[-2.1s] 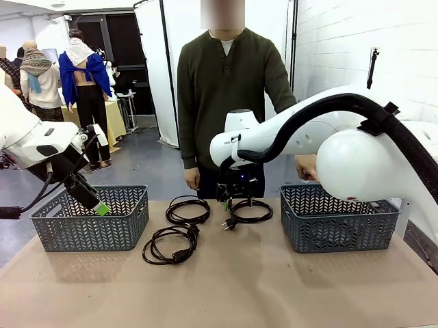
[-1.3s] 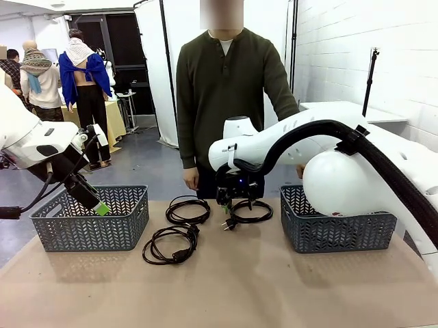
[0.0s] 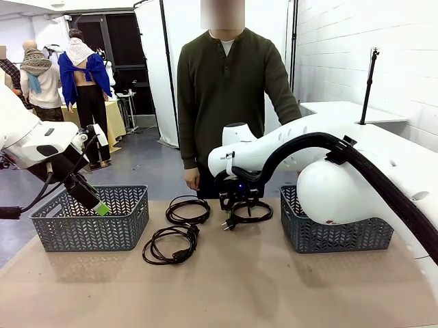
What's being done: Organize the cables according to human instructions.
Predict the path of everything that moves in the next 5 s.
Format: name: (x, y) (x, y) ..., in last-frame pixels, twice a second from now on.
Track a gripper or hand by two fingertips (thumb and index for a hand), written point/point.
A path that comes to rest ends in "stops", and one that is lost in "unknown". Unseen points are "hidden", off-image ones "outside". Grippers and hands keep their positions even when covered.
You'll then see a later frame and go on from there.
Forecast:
coiled black power cable: (248, 213) (250, 213) (252, 212) (251, 199) (254, 184) (256, 179) (257, 180) (266, 177) (297, 169) (316, 177) (322, 182)
hand on the right: (305, 180)/(324, 183) (305, 180)/(324, 183) (305, 180)/(324, 183) (305, 180)/(322, 182) (278, 182)/(288, 183) (264, 185)/(268, 189) (262, 186)/(265, 189) stops
robot's right gripper: (250, 215)/(231, 217) (242, 216)/(236, 217) (238, 215)/(235, 215) (235, 199)/(232, 200) (244, 185)/(242, 187) (260, 180)/(259, 182) (260, 182)/(259, 184) (265, 178)/(265, 180) (302, 171)/(302, 173) (323, 180)/(324, 182) (328, 186)/(330, 188)

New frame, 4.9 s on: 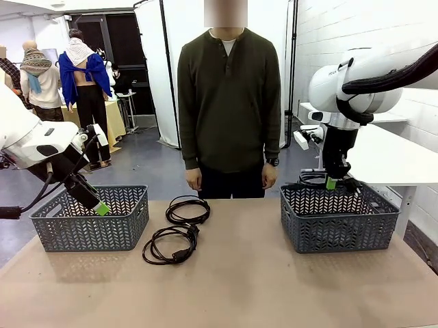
coiled black power cable: (322, 182) (322, 182) (325, 185) (327, 188) (328, 195) (326, 206) (325, 218) stops
robot's right gripper: (329, 186)/(330, 188) (328, 186)/(330, 188) (329, 187)/(330, 189) (335, 193)/(337, 195) (335, 195)/(337, 198) (334, 192)/(340, 200) (332, 183)/(343, 197) (329, 183)/(341, 196) (330, 182)/(342, 195) (330, 182)/(342, 195) (330, 178)/(340, 192)

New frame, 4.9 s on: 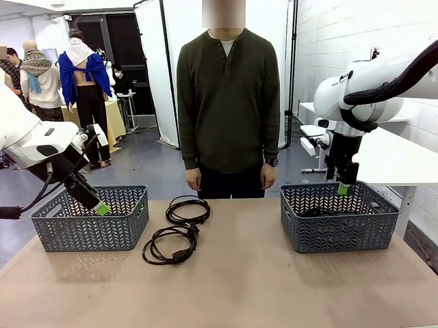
hand on the left: (198, 188)/(200, 191) (198, 188)/(200, 191) (198, 188)/(199, 191) (197, 187)/(198, 191) (197, 187)/(199, 191) (198, 188)/(200, 191) (202, 187)/(204, 190) (209, 186)/(210, 190) (212, 187)/(212, 190) (210, 189)/(210, 193) (206, 189)/(206, 193)
hand on the right: (262, 184)/(262, 189) (262, 184)/(261, 189) (262, 184)/(261, 189) (261, 184)/(261, 189) (265, 183)/(267, 187) (273, 181)/(277, 185) (291, 180)/(301, 183) (310, 181)/(326, 182) stops
robot's right gripper: (330, 180)/(341, 194) (323, 169)/(328, 181) (300, 168)/(298, 178) (285, 179)/(281, 193) (281, 184)/(278, 199) (281, 183)/(278, 197) (281, 183)/(278, 197) (281, 183)/(278, 197) (281, 183)/(278, 197) (281, 183)/(278, 197) (275, 184)/(269, 198)

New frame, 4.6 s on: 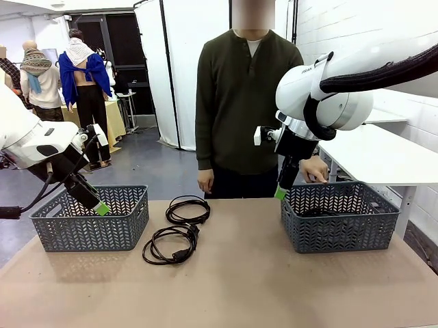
hand on the left: (209, 189)/(209, 193) (205, 189)/(205, 193) (200, 188)/(201, 192) stops
robot's right gripper: (281, 183)/(278, 197) (271, 184)/(264, 198) (261, 186)/(244, 200) (244, 192)/(224, 204) (246, 190)/(226, 202) (246, 190)/(226, 202) (245, 193)/(223, 203) (235, 198)/(207, 205) (220, 204)/(191, 210) (213, 208)/(184, 213) (213, 207)/(184, 212)

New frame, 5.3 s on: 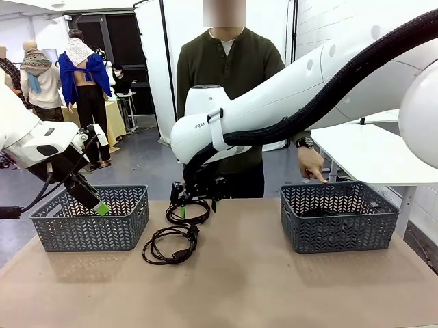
robot's right gripper: (213, 211)/(184, 215) (214, 224)/(184, 227) (214, 231)/(184, 232) (209, 235)/(180, 235) (208, 236)/(179, 236) (208, 236)/(179, 236) (208, 237)/(180, 237) (211, 241)/(183, 242) (213, 245)/(186, 247) (214, 247)/(191, 249) (204, 249)/(196, 249)

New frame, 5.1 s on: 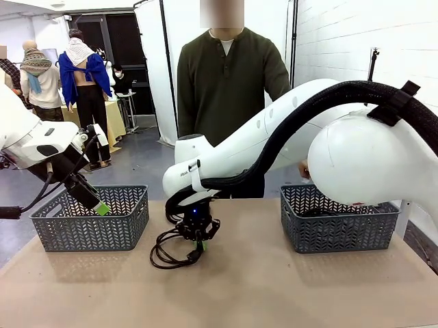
loosely coiled black power cable: (178, 248) (192, 236) (206, 223) (236, 213) (244, 213) (244, 212) (251, 208) (287, 192) (312, 181) (322, 185) (322, 191)
hand on the right: (309, 178)/(326, 183) (308, 179)/(326, 183) (308, 180)/(326, 182) (275, 184)/(281, 187) (264, 180)/(269, 182) (264, 182)/(265, 187) stops
robot's right gripper: (204, 248)/(198, 248) (210, 241)/(206, 241) (230, 216)/(225, 217) (252, 197)/(249, 199) (256, 196)/(254, 198) (256, 195)/(254, 197) (262, 191)/(260, 193) (292, 178)/(291, 179) (315, 166)/(315, 167) (320, 170)/(321, 172) (320, 169)/(321, 171)

